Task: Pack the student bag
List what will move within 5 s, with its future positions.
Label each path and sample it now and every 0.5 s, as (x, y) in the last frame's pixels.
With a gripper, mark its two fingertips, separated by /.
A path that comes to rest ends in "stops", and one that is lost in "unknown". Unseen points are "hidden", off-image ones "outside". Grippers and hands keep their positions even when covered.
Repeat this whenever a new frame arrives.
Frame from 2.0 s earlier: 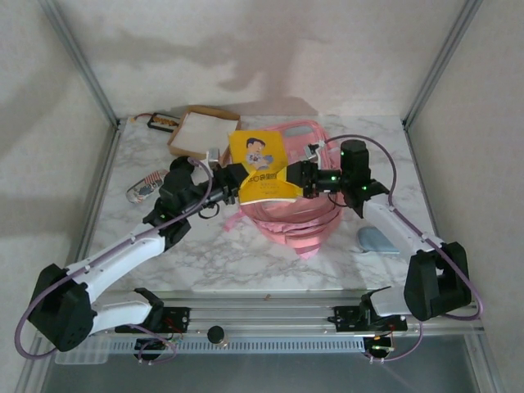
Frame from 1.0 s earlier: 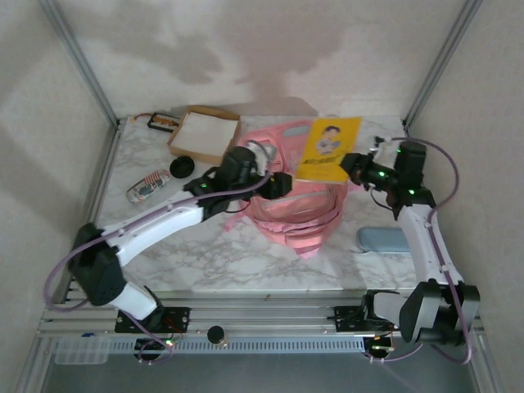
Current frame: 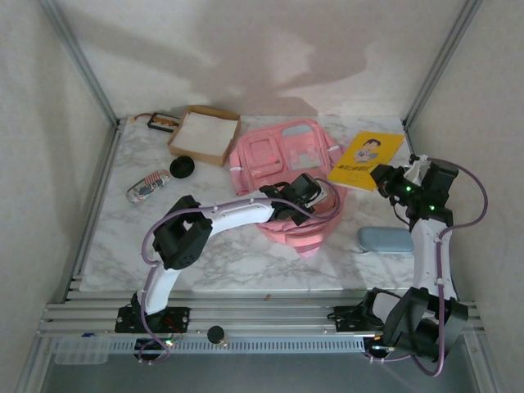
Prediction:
yellow book: (367, 160) (341, 172) (316, 184) (296, 193) hidden hidden hidden hidden hidden hidden hidden
pink backpack: (288, 183) (289, 180) (290, 177) (291, 175) (292, 175) (294, 175) (295, 175) (294, 177) (293, 176) (294, 173) (296, 171)
robot's left gripper: (303, 203)/(306, 207) (304, 164)/(305, 164) (302, 145)/(302, 145) (303, 157)/(304, 157) (301, 153)/(302, 153) (303, 154)/(304, 155) (306, 156)/(306, 157) (309, 177)/(321, 179) (228, 167)/(244, 161) (236, 194)/(247, 188) (250, 199)/(261, 193)
robot's right gripper: (369, 171)/(370, 173) (372, 186)/(373, 188) (322, 212)/(324, 213) (305, 187)/(308, 190) (312, 188)/(326, 197) (303, 208)/(307, 211) (307, 185)/(312, 189) (344, 185)/(351, 190) (292, 216)/(304, 220) (312, 216)/(326, 222) (293, 214)/(310, 217)

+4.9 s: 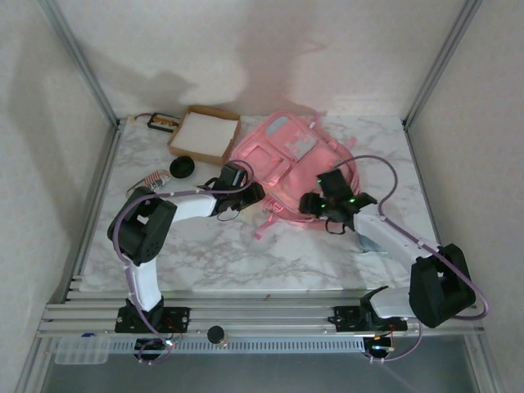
pink backpack: (296, 171) (296, 169) (296, 168) (296, 168) (296, 168) (297, 167) (294, 169) (291, 171) (287, 173) (279, 178) (276, 180)
robot's left gripper: (251, 200)/(262, 194) (247, 198)/(258, 192) (247, 196)/(257, 190) (247, 198)/(258, 192) (249, 199)/(259, 192) (255, 192)/(255, 192) (245, 181)/(246, 180) (252, 211)/(259, 202) (260, 214)/(260, 214) (221, 194)/(221, 194) (241, 211)/(247, 199)
robot's right gripper: (305, 206)/(322, 210) (264, 222)/(276, 223) (264, 217)/(274, 219) (266, 219)/(274, 220) (268, 217)/(270, 217) (276, 220)/(277, 220) (288, 229)/(289, 229) (271, 231)/(271, 231) (272, 231)/(273, 231) (302, 227)/(302, 228) (280, 234)/(281, 234)

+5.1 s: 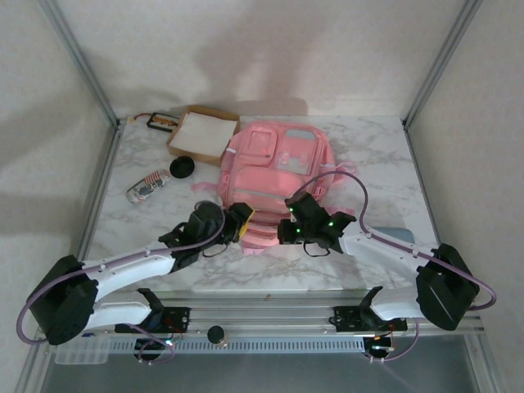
pink backpack: (275, 180) (274, 179) (273, 178) (270, 178) (265, 181) (264, 182) stops
robot's left gripper: (247, 222)/(252, 209) (265, 230)/(268, 222) (268, 226)/(269, 225) (229, 216)/(229, 216) (207, 217)/(212, 209) (234, 206)/(247, 199) (262, 206)/(277, 201) (282, 211)/(296, 204) (282, 200)/(293, 193) (283, 201)/(293, 195) (288, 193)/(294, 190)
robot's right gripper: (280, 233)/(280, 233) (277, 232)/(278, 232) (280, 234)/(280, 234) (307, 218)/(307, 218) (299, 211)/(308, 212) (294, 191)/(305, 196) (295, 189)/(295, 189) (291, 180)/(291, 180) (291, 180)/(292, 180) (292, 180)/(292, 180) (294, 177)/(294, 177)

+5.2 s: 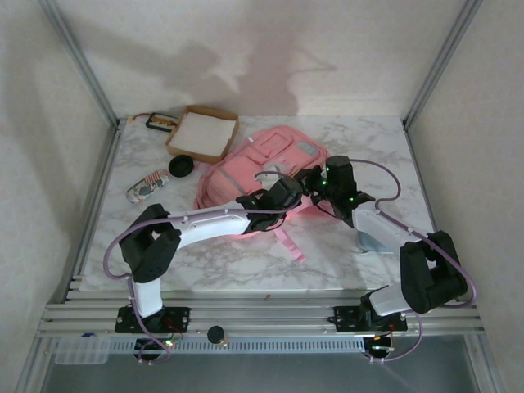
robot's left gripper: (286, 193)/(293, 189) (287, 190)/(290, 188) (285, 192)/(286, 190) (271, 202)/(272, 201) (256, 209)/(257, 209) (260, 214)/(261, 214) (266, 213)/(269, 213) (261, 215)/(264, 215) (258, 215)/(262, 215) (258, 209)/(271, 208) (265, 204)/(277, 205)
robot's right gripper: (294, 177)/(294, 177) (294, 178)/(294, 179) (293, 178)/(293, 178) (293, 179)/(294, 180) (299, 177)/(299, 177) (302, 178)/(309, 188) (283, 203)/(291, 210) (276, 200)/(282, 207) (275, 201)/(277, 203) (275, 190)/(275, 190) (276, 186)/(276, 186)

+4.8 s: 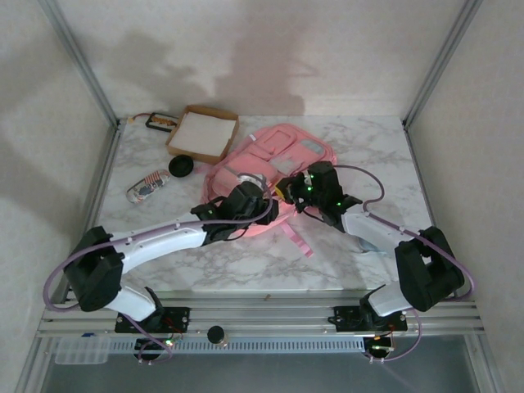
pink backpack: (269, 179) (271, 177) (273, 175) (275, 174) (276, 174) (280, 174) (283, 174) (283, 173) (284, 172) (286, 170) (289, 168)
robot's left gripper: (261, 204)/(275, 205) (272, 201)/(283, 201) (274, 200)/(285, 198) (282, 194)/(285, 194) (278, 193)/(280, 192) (240, 205)/(241, 205) (273, 211)/(279, 212) (291, 198)/(300, 199) (282, 200)/(294, 199) (283, 194)/(293, 193) (288, 189)/(289, 189)
robot's right gripper: (275, 187)/(275, 187) (277, 183)/(277, 184) (280, 181)/(280, 182) (284, 177)/(284, 178) (284, 176)/(284, 176) (298, 170)/(298, 171) (301, 172)/(302, 172) (299, 171)/(299, 171) (298, 172)/(298, 173) (301, 170)/(301, 170) (302, 169)/(302, 169)

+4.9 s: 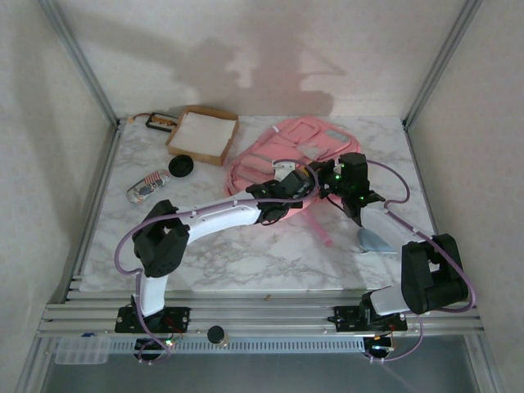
robot's left gripper: (289, 188)/(289, 188) (282, 190)/(282, 190) (268, 197)/(268, 197) (250, 206)/(250, 206) (266, 205)/(267, 205) (271, 208)/(272, 208) (269, 198)/(271, 198) (273, 204)/(283, 208) (276, 199)/(289, 204) (282, 199)/(283, 199) (270, 197)/(271, 198)
robot's right gripper: (302, 169)/(302, 169) (301, 172)/(301, 172) (304, 174)/(304, 174) (313, 169)/(313, 169) (296, 167)/(302, 184) (282, 185)/(289, 198) (286, 187)/(287, 189) (293, 183)/(294, 185) stops

